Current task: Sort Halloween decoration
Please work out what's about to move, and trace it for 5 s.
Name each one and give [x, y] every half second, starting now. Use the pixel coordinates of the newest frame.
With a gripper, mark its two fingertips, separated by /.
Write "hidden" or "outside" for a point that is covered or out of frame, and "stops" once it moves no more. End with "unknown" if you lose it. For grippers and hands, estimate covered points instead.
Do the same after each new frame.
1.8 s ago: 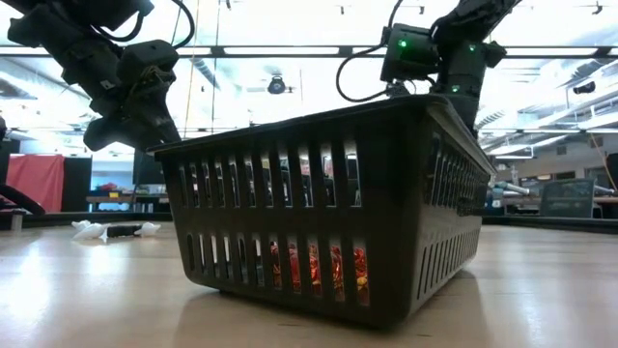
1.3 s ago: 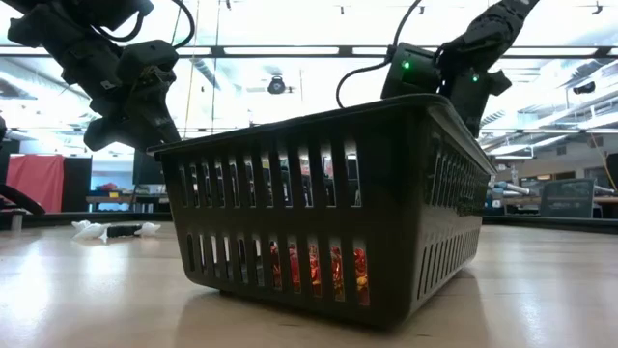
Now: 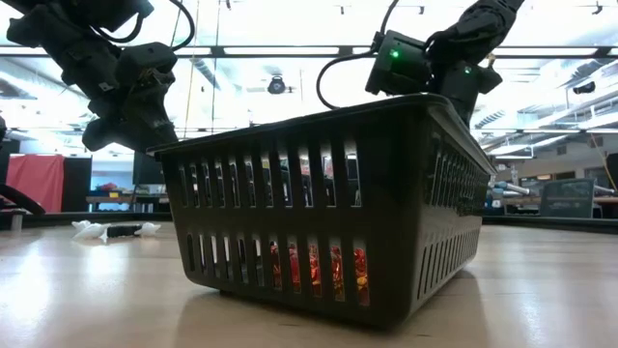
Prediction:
robot's left gripper: [168, 160]/[178, 148] [167, 160]/[177, 149] [168, 159]/[178, 148] [163, 161]/[175, 147] [163, 161]/[175, 147] [165, 160]/[176, 147] [161, 160]/[169, 146] [167, 154]/[172, 140] [213, 89]/[210, 66] [209, 109]/[214, 86] [147, 138]/[154, 128]
robot's right gripper: [403, 231]/[405, 233] [354, 196]/[357, 201] [261, 136]/[265, 142] [233, 172]/[238, 175] [232, 191]/[238, 194] [237, 193]/[249, 200] [246, 158]/[260, 166] [280, 70]/[293, 81] [329, 70]/[343, 80] [356, 91]/[362, 104] [352, 106]/[358, 116]

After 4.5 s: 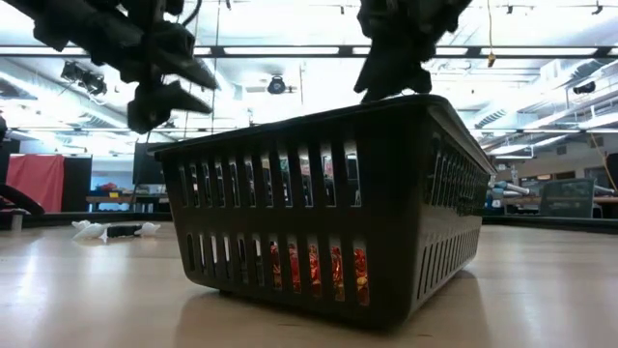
white ghost-shaped decoration: [83, 228] [83, 228] [83, 228] [83, 228] [83, 228] [83, 228] [83, 228] [81, 228] [87, 226] [129, 217] hidden
white ghost-shaped decoration: [148, 229] [148, 229] [148, 229] [148, 229] [148, 229] [148, 229] [148, 229] [148, 229] [148, 229] [158, 229] [168, 230]
small black wrapped item: [124, 231] [124, 231] [124, 231] [124, 231] [124, 231] [124, 231] [124, 231] [124, 231] [124, 231] [135, 229] [146, 230]
robot's left gripper: [209, 109]/[214, 86] [147, 138]/[154, 128] [129, 197]/[130, 198] [126, 196]/[131, 194] [66, 207]/[77, 207] [70, 218]/[91, 218] [66, 234]/[91, 233] [69, 234]/[81, 234] [80, 228]/[89, 227] [127, 216]/[135, 213] [187, 194]/[192, 190]
robot's right gripper: [356, 91]/[362, 104] [352, 106]/[358, 116] [345, 104]/[351, 113] [344, 102]/[350, 113] [328, 81]/[334, 93] [325, 74]/[331, 87] stops

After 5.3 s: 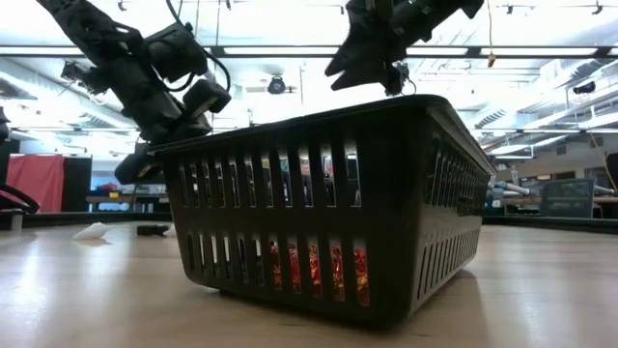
white ghost-shaped decoration: [174, 230] [174, 230] [174, 230] [172, 230] [169, 230] [166, 229] [162, 229] [157, 229] [158, 230] [153, 229] [149, 228]
small black wrapped item: [153, 230] [153, 230] [153, 230] [149, 231] [142, 231] [137, 231] [136, 231] [136, 231] [135, 231] [126, 231] [122, 231]
robot's left gripper: [207, 183]/[211, 179] [191, 161]/[194, 158] [198, 207]/[194, 203] [178, 237]/[171, 239] [170, 240]/[168, 240] [172, 238]/[171, 238] [180, 218]/[180, 218] [179, 206]/[175, 203] [167, 227]/[158, 225] [156, 234]/[149, 233] [150, 233]/[147, 232]
robot's right gripper: [325, 74]/[331, 87] [335, 86]/[340, 98] [324, 76]/[330, 89] [324, 73]/[330, 87] stops

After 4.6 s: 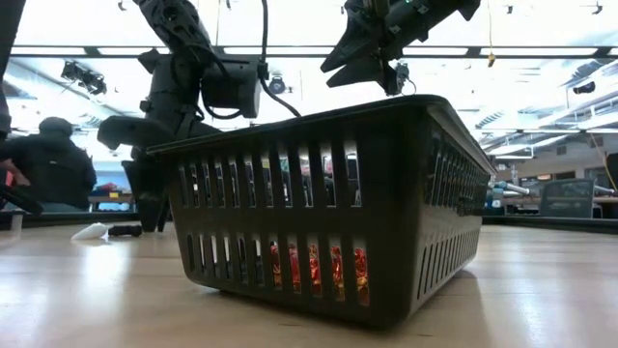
white ghost-shaped decoration: [152, 229] [148, 228] [149, 226] [153, 228] [154, 228] [154, 228] [135, 228] [115, 228] [96, 228] [96, 228] hidden
robot's left gripper: [150, 234]/[145, 233] [148, 229]/[145, 228] [153, 223]/[152, 221] [163, 216]/[162, 213] [163, 215]/[163, 211] [162, 230]/[156, 226] [152, 225]/[147, 224] [137, 214]/[136, 212] [98, 206]/[108, 201] [84, 210]/[91, 204] [90, 229]/[100, 230]

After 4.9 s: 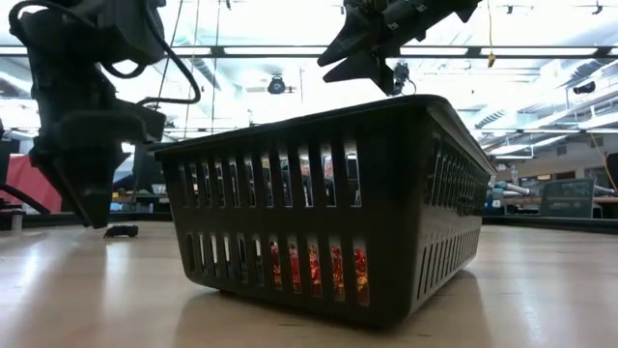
white ghost-shaped decoration: [91, 232] [91, 232] [91, 231] [116, 213] [142, 196] hidden hidden hidden hidden hidden hidden
robot's left gripper: [91, 223]/[101, 223] [86, 240]/[94, 243] [88, 242]/[90, 243] [106, 209]/[107, 208] [172, 184]/[175, 182] [219, 175]/[222, 173] [218, 201]/[221, 200] [219, 201]/[225, 199] [228, 192]/[239, 186] [262, 127]/[270, 120] [218, 96]/[221, 86]
robot's right gripper: [319, 64]/[324, 79] [317, 62]/[323, 77] [317, 61]/[322, 76] [315, 59]/[320, 74] [313, 56]/[319, 71] [312, 53]/[317, 69] [309, 46]/[314, 63] [309, 49]/[315, 65] [310, 52]/[316, 68] [309, 47]/[313, 62] [310, 54]/[317, 68]

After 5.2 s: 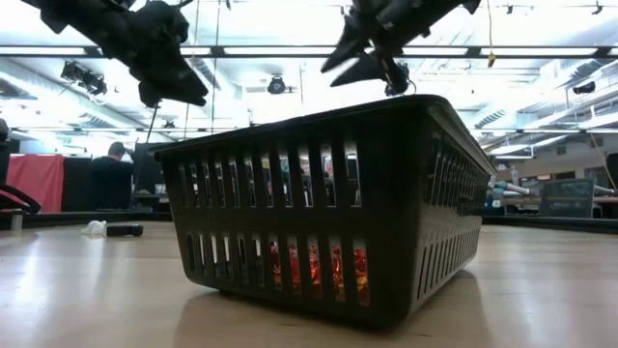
robot's left gripper: [204, 103]/[206, 93] [207, 89]/[208, 76] [206, 91]/[209, 78] [205, 97]/[209, 85] stops
robot's right gripper: [320, 71]/[329, 84] [375, 162]/[377, 167] [389, 198]/[380, 198] [365, 218]/[356, 215] [384, 225]/[370, 222] [396, 239]/[382, 236] [393, 240]/[389, 239] [388, 235]/[388, 235] [381, 211]/[379, 211] [413, 226]/[389, 225] [424, 238]/[405, 236]

